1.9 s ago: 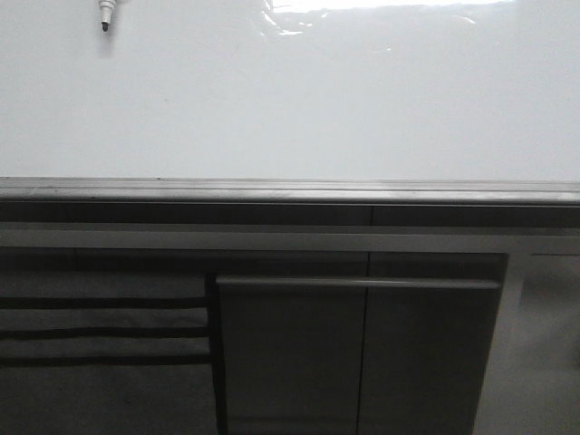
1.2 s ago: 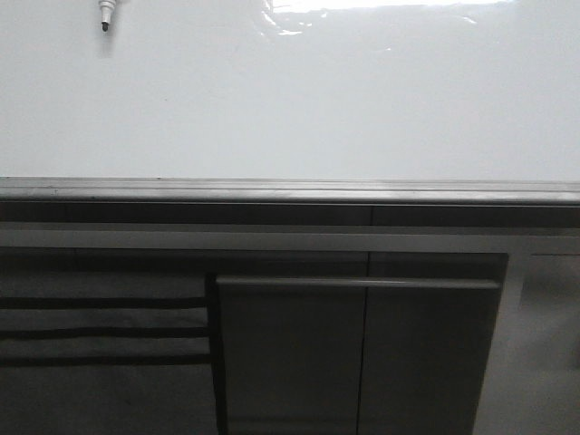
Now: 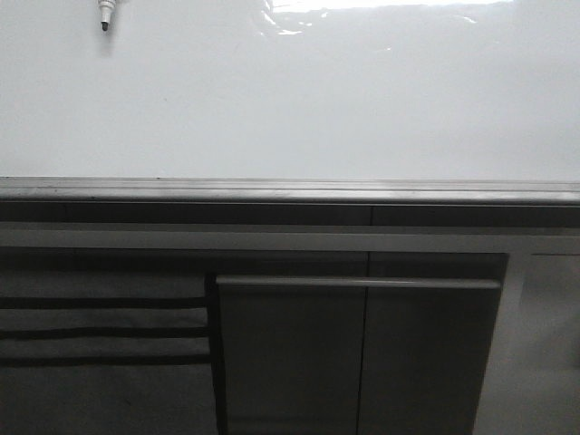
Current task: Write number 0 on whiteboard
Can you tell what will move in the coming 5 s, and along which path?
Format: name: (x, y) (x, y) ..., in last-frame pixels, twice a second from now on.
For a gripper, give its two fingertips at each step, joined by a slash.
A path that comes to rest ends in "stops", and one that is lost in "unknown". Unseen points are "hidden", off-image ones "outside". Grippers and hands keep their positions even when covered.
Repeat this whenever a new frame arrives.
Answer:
marker with taped red magnet: (107, 9) (107, 9) (107, 9) (107, 9) (107, 9) (107, 9) (103, 8) (70, 4) (92, 2) (222, 45) (222, 45)
left gripper: outside outside outside outside outside (136, 9)/(92, 8) (124, 11)/(99, 7) (99, 13)/(82, 7) (88, 46)/(68, 30) (138, 167)/(150, 113) (138, 167)/(150, 113)
right gripper: outside outside outside outside outside outside outside outside outside (462, 51)/(421, 16) (361, 73)/(335, 34)

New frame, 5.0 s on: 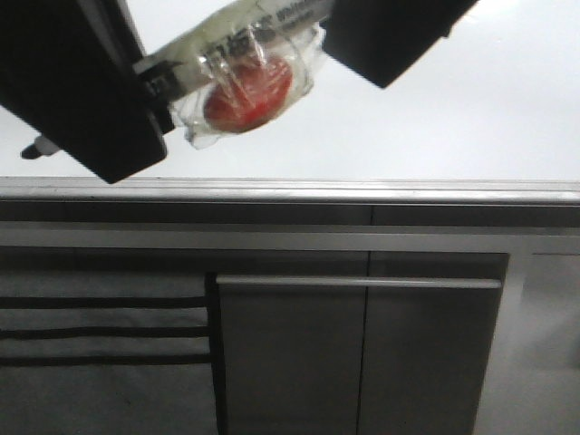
marker with taped red magnet: (222, 45) (222, 45) (257, 29) (292, 13) (387, 3) (472, 6) (410, 23) (391, 60) (393, 45) (381, 11) hidden
right gripper: (361, 73)/(335, 34) (337, 73)/(324, 38) (378, 49)/(366, 23) (419, 25)/(408, 9) (497, 20)/(484, 5) (535, 28)/(521, 16) (439, 39)/(444, 41) (415, 68)/(423, 64) (425, 50)/(426, 39) (424, 15)/(418, 7) outside

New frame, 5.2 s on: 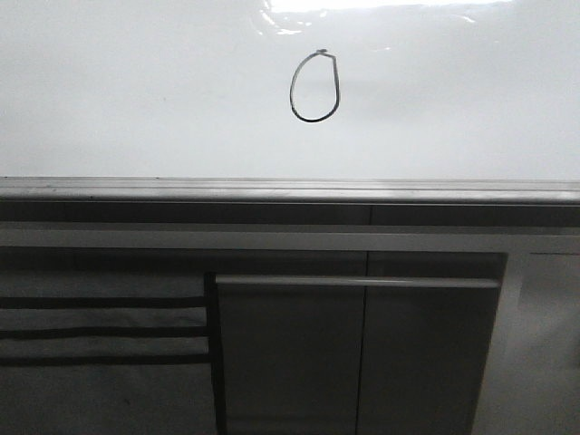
marker with taped red magnet: hidden (455, 13) (368, 12) (275, 7) (244, 3) (239, 2) (251, 3) hidden hidden hidden (104, 11)
left gripper: outside (37, 39)/(58, 4) (113, 69)/(141, 18) (140, 53)/(161, 16) (150, 39)/(159, 8) outside outside outside outside (77, 0)/(56, 5) (112, 18)/(85, 35)
right gripper: outside (555, 32)/(540, 11) (475, 33)/(455, 11) (404, 23)/(385, 5) (378, 12)/(363, 1) outside outside outside outside outside outside

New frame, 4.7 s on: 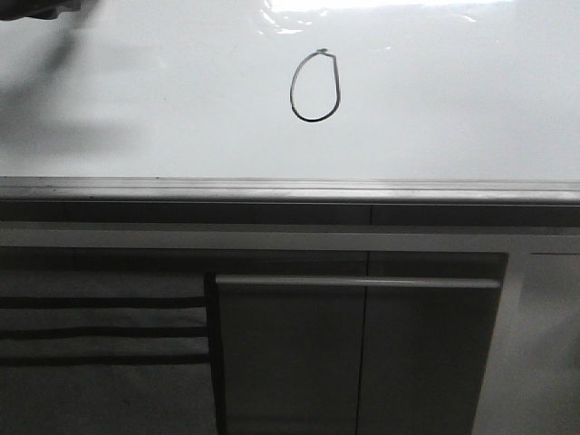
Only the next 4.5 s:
marker with taped red magnet: hidden (104, 11) (115, 15) stops
left gripper: (78, 4)/(54, 13) (134, 27)/(105, 50) (140, 20)/(121, 51) outside outside outside outside outside outside outside

